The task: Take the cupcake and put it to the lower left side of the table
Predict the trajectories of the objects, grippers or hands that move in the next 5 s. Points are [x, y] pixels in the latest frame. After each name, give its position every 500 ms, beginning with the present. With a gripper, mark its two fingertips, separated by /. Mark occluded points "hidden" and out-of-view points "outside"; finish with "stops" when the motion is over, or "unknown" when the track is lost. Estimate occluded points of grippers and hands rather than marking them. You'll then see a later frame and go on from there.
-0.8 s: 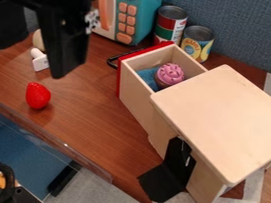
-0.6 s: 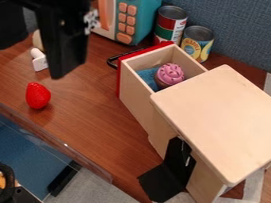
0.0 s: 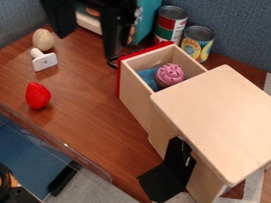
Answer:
pink frosted cupcake: [169, 79] [169, 79] [169, 79] [169, 79] [169, 79] [169, 79] [168, 78] [167, 79] [171, 65] [160, 37] [93, 32]
black robot gripper: [66, 34]/[113, 55] [110, 37]/[149, 48] [137, 39]/[175, 50] [145, 50]/[180, 60] [147, 62]/[183, 70] [151, 69]/[187, 78] [152, 74]/[187, 82] [152, 78]/[185, 84] [155, 62]/[190, 68] [141, 34]/[179, 40] [71, 31]/[112, 32]

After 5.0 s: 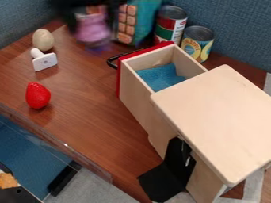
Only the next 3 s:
pink frosted cupcake: [93, 32] [16, 58] hidden hidden hidden hidden [0, 75]
black robot gripper: [71, 31]/[112, 32] [12, 55]/[24, 60] outside outside outside outside [0, 70]/[10, 75]

